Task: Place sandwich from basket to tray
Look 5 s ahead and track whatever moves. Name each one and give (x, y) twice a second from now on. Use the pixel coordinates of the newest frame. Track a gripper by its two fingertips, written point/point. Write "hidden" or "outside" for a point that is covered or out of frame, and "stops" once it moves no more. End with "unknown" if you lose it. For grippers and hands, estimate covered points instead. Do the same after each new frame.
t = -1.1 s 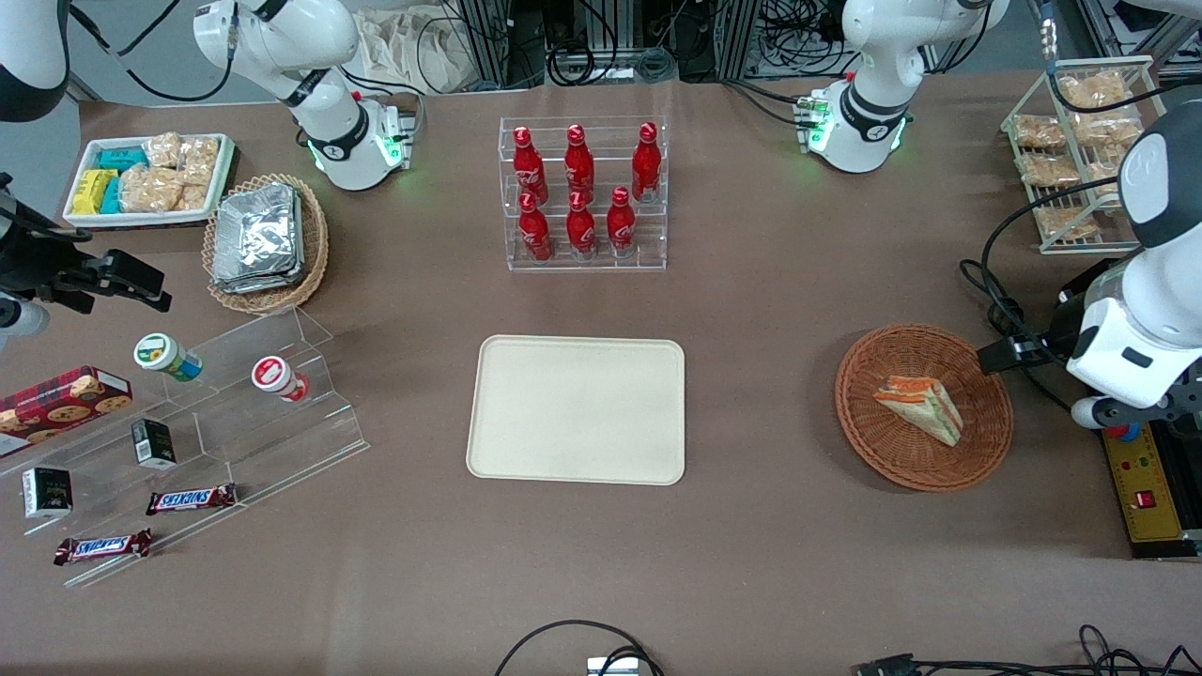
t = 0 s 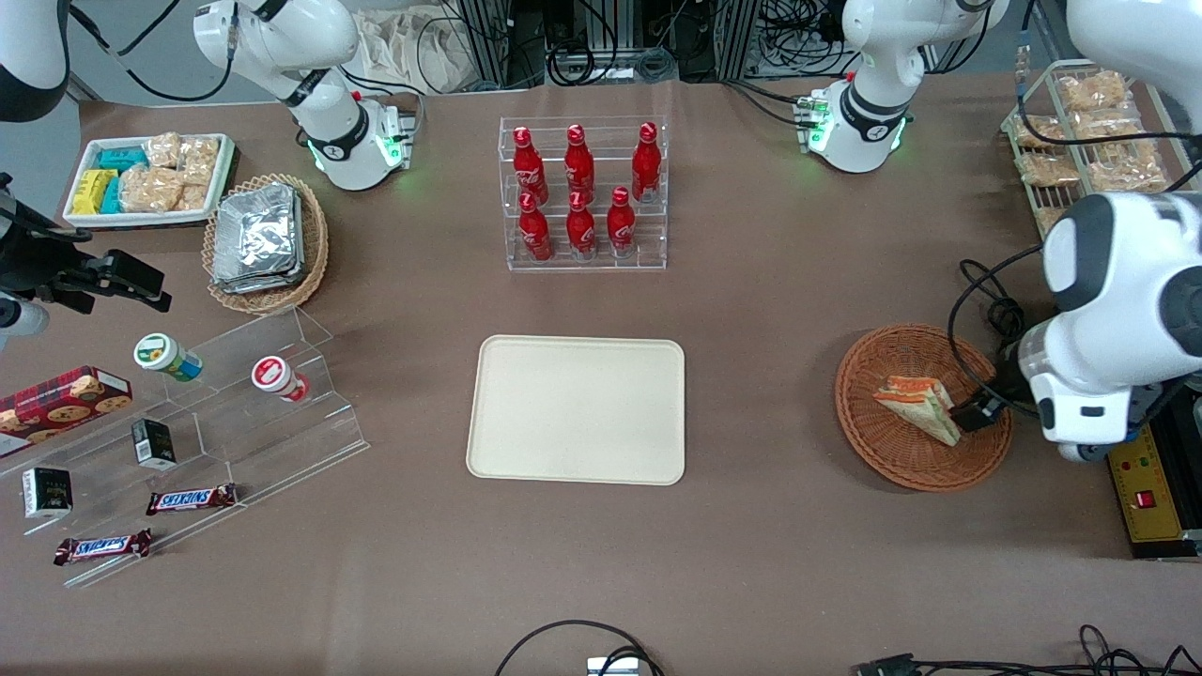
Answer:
wrapped triangular sandwich: (920, 407) (920, 407) (920, 407) (920, 407) (920, 407) (929, 410) (940, 412) (874, 409) (783, 402) (691, 396) (652, 410)
gripper: (958, 413)/(999, 369) (944, 414)/(978, 370) (930, 429)/(961, 386) (926, 432)/(955, 389) (921, 427)/(947, 385) (909, 414)/(933, 377) (929, 410)/(940, 396) (943, 395)/(953, 387) (779, 333)/(792, 330) (674, 351)/(686, 350) (646, 392)/(655, 393)

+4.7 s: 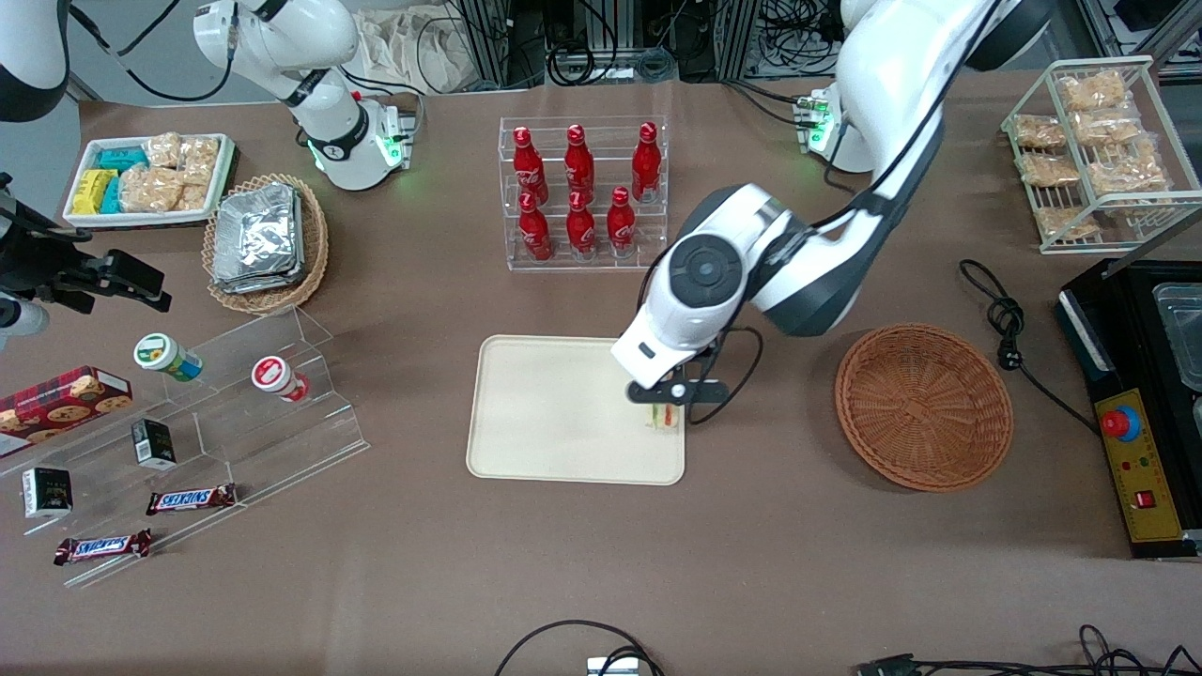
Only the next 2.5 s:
wrapped triangular sandwich: (663, 394) (647, 417) stops
gripper: (655, 361)/(667, 361) (644, 400)/(653, 401) (639, 395)/(657, 397) (641, 377)/(695, 383) (737, 353)/(798, 350) (847, 348)/(911, 342)

